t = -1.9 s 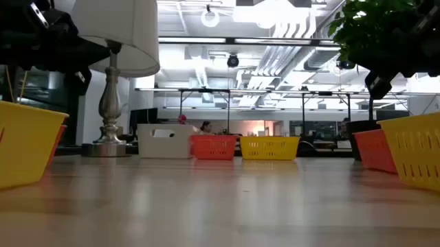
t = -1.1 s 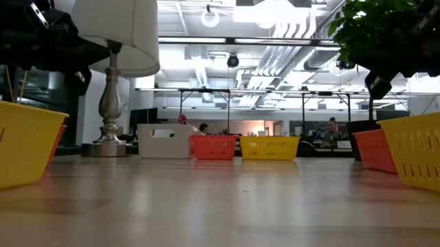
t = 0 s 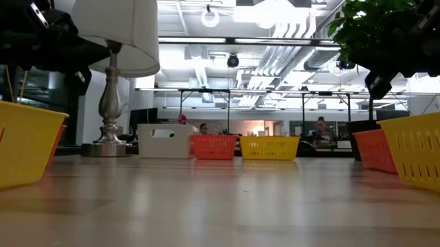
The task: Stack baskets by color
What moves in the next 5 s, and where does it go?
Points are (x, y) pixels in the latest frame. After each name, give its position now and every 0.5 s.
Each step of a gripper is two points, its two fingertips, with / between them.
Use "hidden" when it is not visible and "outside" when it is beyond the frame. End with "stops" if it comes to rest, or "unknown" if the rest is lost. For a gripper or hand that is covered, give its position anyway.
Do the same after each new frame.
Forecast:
robot's right gripper: (349, 59)/(349, 59) (349, 59)/(349, 59) (349, 59)/(349, 59) (349, 59)/(349, 59) (349, 59)/(349, 59) (349, 59)/(349, 59) (349, 59)/(349, 59) (345, 59)/(345, 59) outside outside (311, 51)/(310, 54)

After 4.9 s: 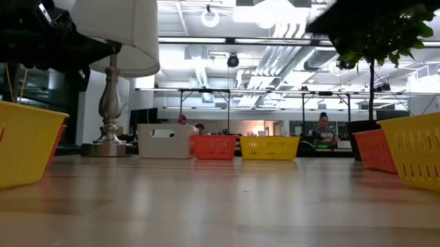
red plastic basket: (386, 151) (386, 151) (386, 151) (382, 148) (324, 118) (223, 71) (225, 93) (224, 105) (222, 113) (220, 118) (219, 131)
robot's right gripper: (306, 35)/(306, 37) (369, 117)/(365, 116) (385, 147)/(376, 138) (380, 150)/(379, 149) (320, 106)/(320, 106) (237, 70)/(237, 70) (238, 96)/(238, 96) (234, 107)/(234, 107) (235, 108)/(235, 108) (233, 107)/(238, 109) (236, 96)/(247, 100)

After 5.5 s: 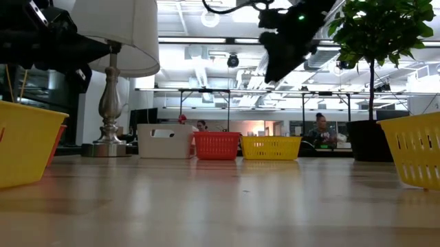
yellow plastic basket: (428, 150) (428, 150) (428, 150) (428, 150) (428, 150) (428, 150) (369, 119) (298, 94) (269, 92) (268, 108) (268, 121)
robot's right gripper: (268, 83)/(276, 81) (302, 108)/(308, 103) (290, 76)/(289, 88) (402, 76)/(382, 85) outside/(421, 135) outside (384, 135)/(383, 135) (278, 79)/(278, 79) (268, 81)/(268, 81) (262, 96)/(262, 96) (265, 113)/(265, 113)

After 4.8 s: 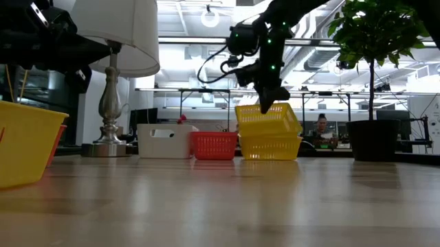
yellow plastic basket: (268, 121) (268, 121) (269, 126) (269, 130) (270, 135) (270, 140) (271, 145) stops
robot's left gripper: (112, 51)/(112, 51) (112, 51)/(112, 51) (112, 51)/(112, 51) (112, 52)/(112, 52) (112, 51)/(112, 51) (113, 50)/(113, 50) (113, 52)/(113, 52) (113, 50)/(113, 50) (110, 33)/(110, 33) outside outside
robot's right gripper: (264, 111)/(264, 111) (264, 114)/(264, 114) (269, 110)/(268, 105) (251, 93)/(251, 93) (244, 97)/(244, 97) (260, 111)/(260, 111) (256, 109)/(256, 109) (262, 81)/(262, 81) (273, 47)/(273, 47) stops

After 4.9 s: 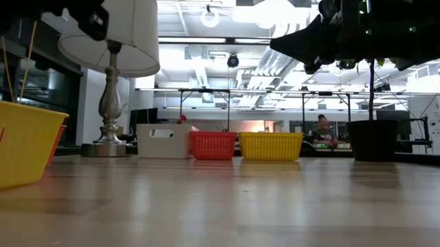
yellow plastic basket: (18, 144) (18, 144) (18, 144) (38, 129) (136, 55) (198, 34) (235, 48) (272, 62) (284, 74) (272, 99) (271, 112)
robot's left gripper: outside (89, 56)/(52, 36) (67, 139)/(22, 140) (46, 155)/(25, 155) (144, 60)/(143, 60) (214, 48)/(214, 48) (241, 80)/(241, 80) (258, 78)/(258, 78) (252, 82)/(252, 82) (242, 88)/(242, 88) (242, 108)/(242, 108)
robot's right gripper: (271, 45)/(271, 45) (271, 49)/(271, 49) (271, 51)/(271, 51) (271, 52)/(271, 52) (271, 52)/(271, 52) (287, 1)/(287, 1) outside outside outside outside outside

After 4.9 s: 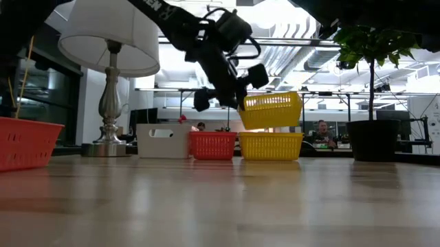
yellow plastic basket: (270, 110) (275, 116) (279, 122) (279, 130) (280, 138) (280, 143) stops
robot's left gripper: (242, 107)/(242, 107) (245, 120)/(245, 120) (251, 118)/(253, 117) (248, 114)/(262, 110) (246, 107)/(263, 103) (247, 81)/(262, 80) (211, 18)/(221, 8) (136, 18)/(128, 2) (129, 17)/(114, 6) (99, 52)/(65, 56) (75, 117)/(30, 132)
robot's right gripper: outside outside outside outside outside outside outside (291, 1)/(291, 1) (291, 3)/(291, 3) (291, 4)/(291, 4) (290, 8)/(290, 8)

